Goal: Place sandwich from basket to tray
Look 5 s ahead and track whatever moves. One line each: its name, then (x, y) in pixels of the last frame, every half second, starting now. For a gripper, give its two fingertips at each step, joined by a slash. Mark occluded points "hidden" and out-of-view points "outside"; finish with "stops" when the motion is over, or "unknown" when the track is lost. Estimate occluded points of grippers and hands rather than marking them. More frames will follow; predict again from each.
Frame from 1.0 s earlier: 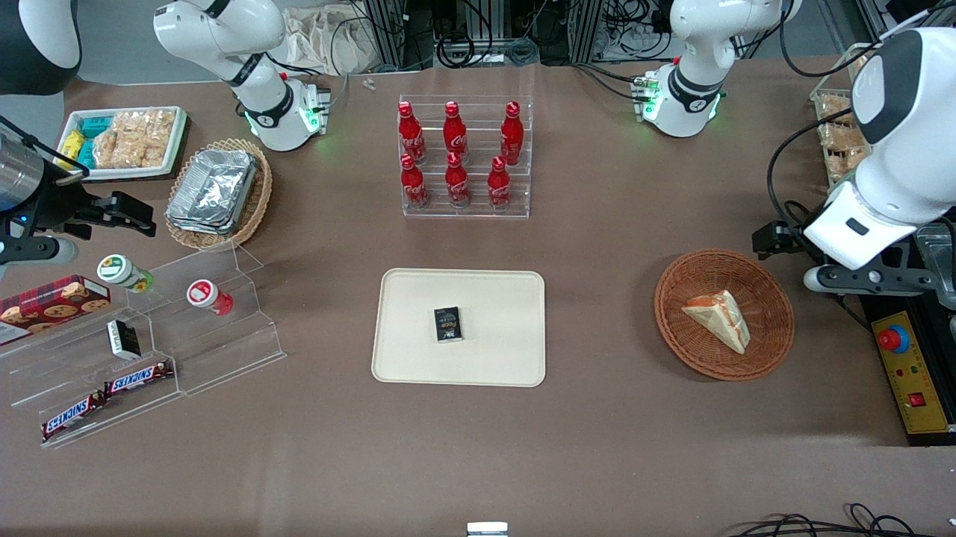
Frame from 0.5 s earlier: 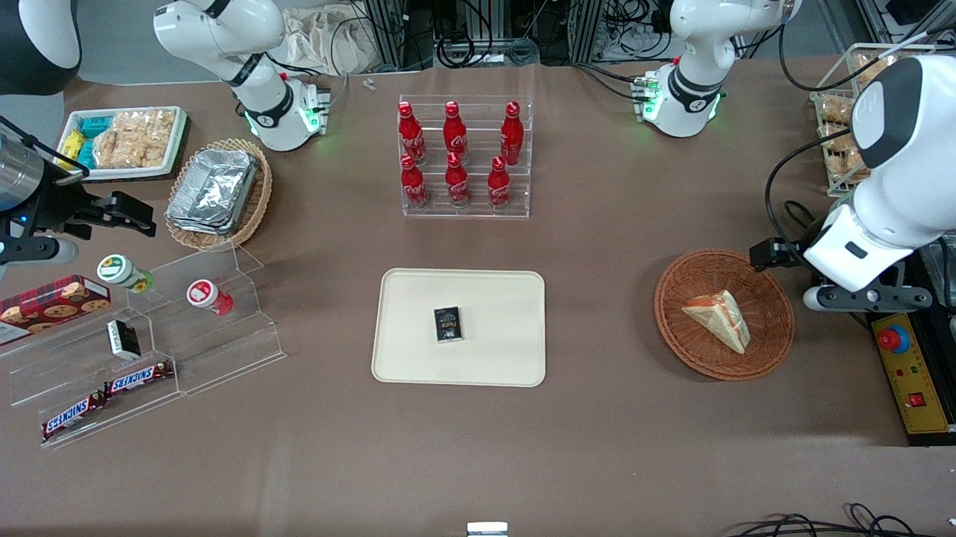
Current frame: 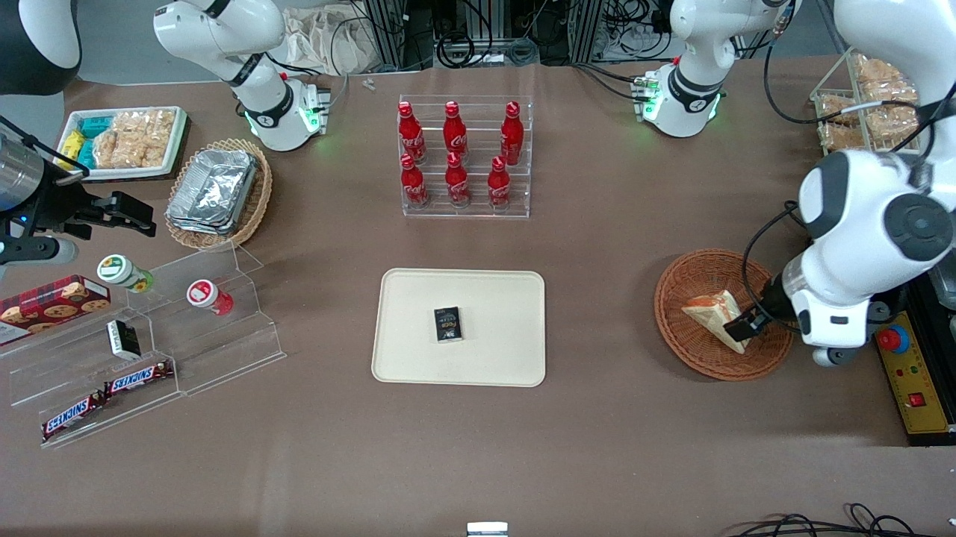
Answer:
wrapped triangular sandwich: (719, 319) (719, 319) (719, 319) (719, 319) (719, 319) (719, 319) (722, 317) (724, 315) (647, 309) hidden hidden
gripper: (738, 337)/(770, 306) (732, 350)/(755, 315) (719, 343)/(742, 309) (717, 340)/(738, 307) (727, 341)/(749, 307) (715, 328)/(738, 296) (728, 337)/(736, 324) (733, 329)/(741, 322) (654, 307)/(665, 305) (529, 338)/(539, 339) (513, 347)/(522, 348)

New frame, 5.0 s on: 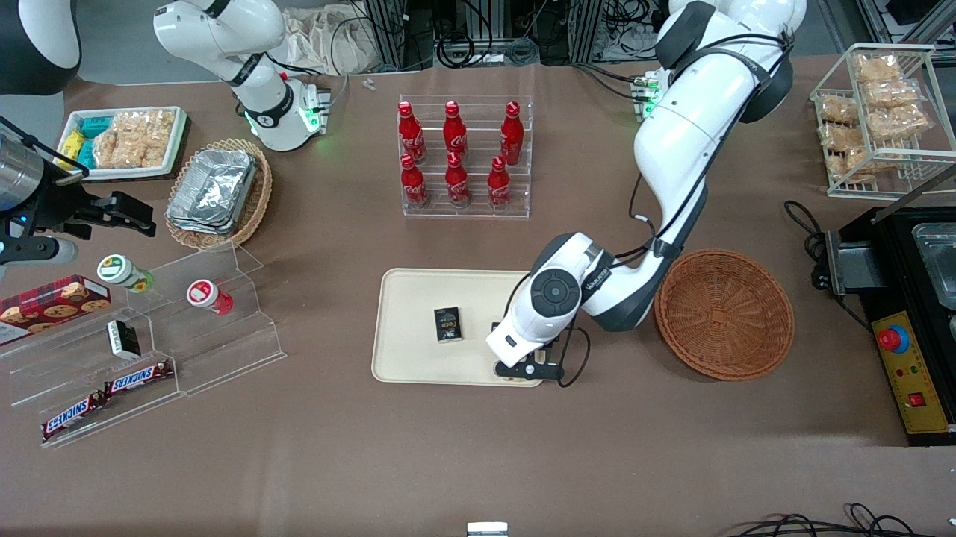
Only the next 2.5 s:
gripper: (513, 347)/(522, 347) (509, 344)/(530, 344) (530, 330)/(576, 327) (627, 314)/(679, 301) (771, 284)/(824, 269) (821, 258)/(880, 250)

